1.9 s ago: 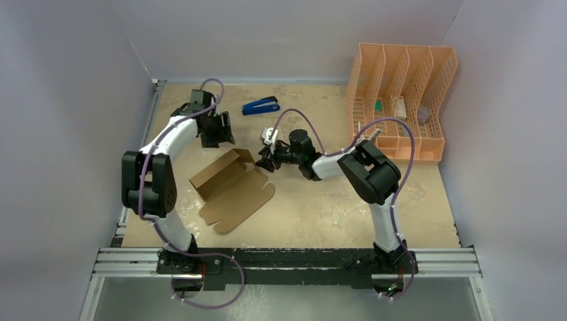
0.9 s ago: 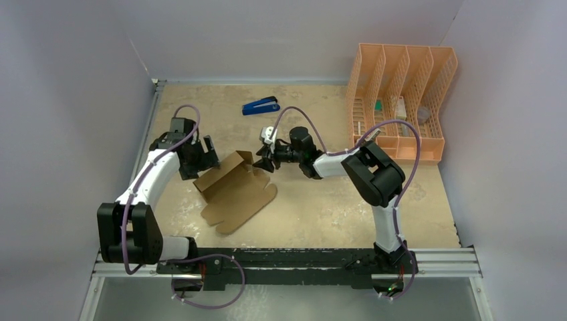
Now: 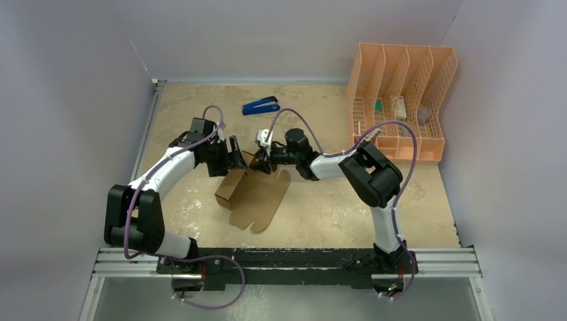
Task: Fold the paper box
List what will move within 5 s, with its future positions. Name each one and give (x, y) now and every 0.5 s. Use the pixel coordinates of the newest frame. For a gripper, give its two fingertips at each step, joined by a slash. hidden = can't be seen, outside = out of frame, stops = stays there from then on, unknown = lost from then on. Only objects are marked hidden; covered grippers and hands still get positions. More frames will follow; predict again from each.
robot's left gripper: (230, 173)/(247, 167) (238, 167)/(254, 162) (240, 159)/(255, 155) (249, 159)/(262, 154) (235, 154)/(251, 149) (221, 148)/(241, 147) (225, 164)/(246, 168) (232, 168)/(251, 172) (230, 172)/(249, 174) (223, 176)/(241, 175) (223, 178)/(239, 174)
robot's right gripper: (249, 166)/(251, 158) (247, 159)/(248, 156) (255, 161)/(256, 161) (259, 159)/(259, 158) (261, 164)/(268, 156) (272, 163)/(286, 151) (287, 179)/(305, 174) (291, 189)/(308, 190) (282, 186)/(294, 190) (275, 185)/(287, 188) (275, 184)/(285, 187)

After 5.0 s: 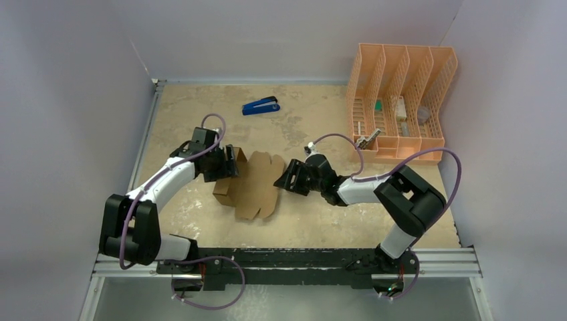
brown cardboard box: (250, 183) (249, 182) (257, 178) (264, 174) (269, 172) stops
robot's left gripper: (223, 178)/(239, 174) (224, 178)/(240, 174) (217, 176)/(236, 169) (226, 179)/(242, 170) (240, 174)/(256, 165) (250, 169)/(265, 161) (237, 186)/(247, 182) (244, 202)/(251, 199) (257, 196)/(264, 193) (258, 196)/(266, 193) (235, 184)/(241, 180)
robot's right gripper: (274, 184)/(285, 187) (272, 178)/(272, 178) (283, 158)/(283, 158) (285, 151)/(285, 151) (283, 149)/(283, 149) (277, 146)/(283, 143) (310, 139)/(320, 136) (306, 168)/(312, 167) (288, 176)/(293, 175) (285, 174)/(290, 173) (295, 167)/(301, 165)

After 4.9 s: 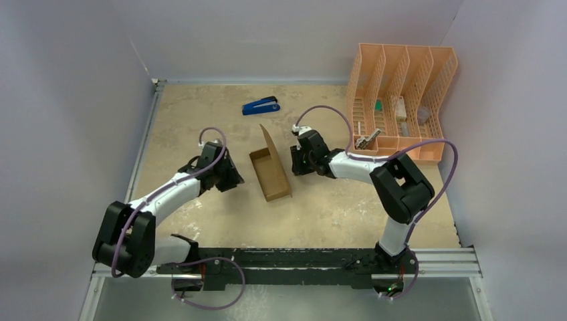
robot's left gripper: (236, 184)/(243, 181) (238, 166)/(243, 163) (244, 160)/(249, 158) (245, 161)/(250, 158) (226, 146)/(238, 141) (227, 145)/(240, 141) (210, 150)/(226, 145) (203, 149)/(220, 145) (207, 161)/(224, 156) (207, 153)/(228, 150) (222, 151)/(242, 153)
robot's right gripper: (293, 169)/(299, 167) (288, 155)/(293, 153) (278, 154)/(282, 152) (276, 153)/(282, 151) (297, 149)/(309, 145) (272, 155)/(288, 148) (272, 162)/(282, 155) (282, 154)/(282, 154) (280, 144)/(280, 144) (282, 145)/(285, 132) (310, 149)/(315, 136)

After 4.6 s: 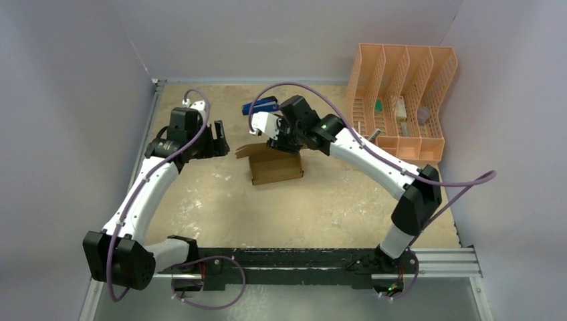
brown cardboard box: (274, 163) (274, 162) (275, 160) (275, 158) (275, 156) (274, 155) (274, 157) (273, 158) (275, 155) (278, 151) (276, 149)
robot's left gripper: (208, 151)/(229, 149) (222, 151)/(243, 154) (226, 150)/(246, 153) (226, 142)/(244, 146) (226, 138)/(243, 143) (232, 132)/(245, 143) (236, 138)/(241, 144) (240, 143)/(244, 148) (243, 145)/(244, 147) (247, 144)/(248, 144) (248, 143)/(249, 143)
robot's right gripper: (285, 145)/(288, 131) (311, 150)/(316, 138) (307, 145)/(312, 135) (303, 147)/(306, 140) (306, 144)/(306, 144) (305, 145)/(305, 145) (305, 145)/(305, 145) (303, 146)/(303, 146) (302, 146)/(302, 146) (303, 140)/(303, 140) (300, 136)/(300, 136)

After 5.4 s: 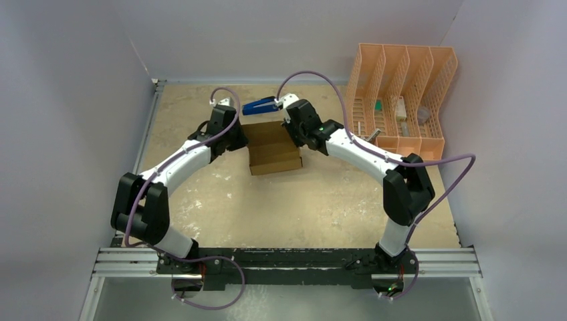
brown cardboard box: (273, 148) (271, 151) (275, 156) (279, 160) (282, 162) (282, 162) (281, 162) (280, 162) (280, 167) (280, 172) (279, 171)
robot's left gripper: (248, 142)/(249, 141) (246, 144)/(247, 143) (251, 152)/(252, 151) (253, 161)/(254, 161) (256, 165)/(257, 165) (257, 163)/(259, 163) (252, 161)/(253, 161) (248, 156)/(250, 156) (251, 158)/(253, 158) stops
robot's right gripper: (296, 136)/(296, 136) (293, 139)/(293, 139) (298, 146)/(298, 146) (298, 145)/(298, 145) (297, 150)/(301, 150) (292, 151)/(307, 148) (292, 169)/(315, 164) (294, 154)/(318, 149) (292, 133)/(315, 132) (291, 151)/(311, 155) (290, 149)/(305, 159)

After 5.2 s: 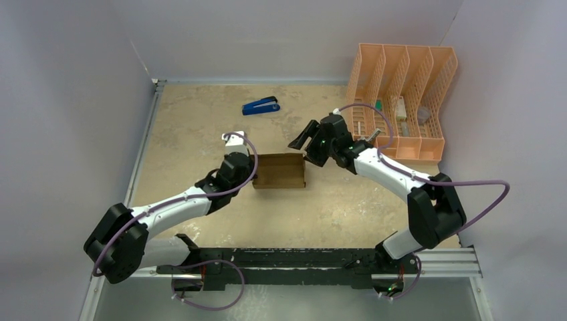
robot's left gripper: (252, 162)/(254, 162) (251, 165)/(254, 165) (243, 177)/(256, 177) (227, 161)/(250, 156) (239, 161)/(249, 157) (240, 184)/(250, 181) (238, 182)/(251, 178) (236, 174)/(251, 170) (234, 178)/(249, 174) stops
robot's right gripper: (290, 146)/(303, 157) (288, 146)/(301, 157) (292, 157)/(306, 164) (292, 157)/(308, 161) (293, 156)/(310, 159) (296, 163)/(312, 164) (296, 162)/(314, 161) (300, 156)/(319, 150) (295, 172)/(314, 165) (272, 188)/(285, 168) (273, 197)/(280, 176)

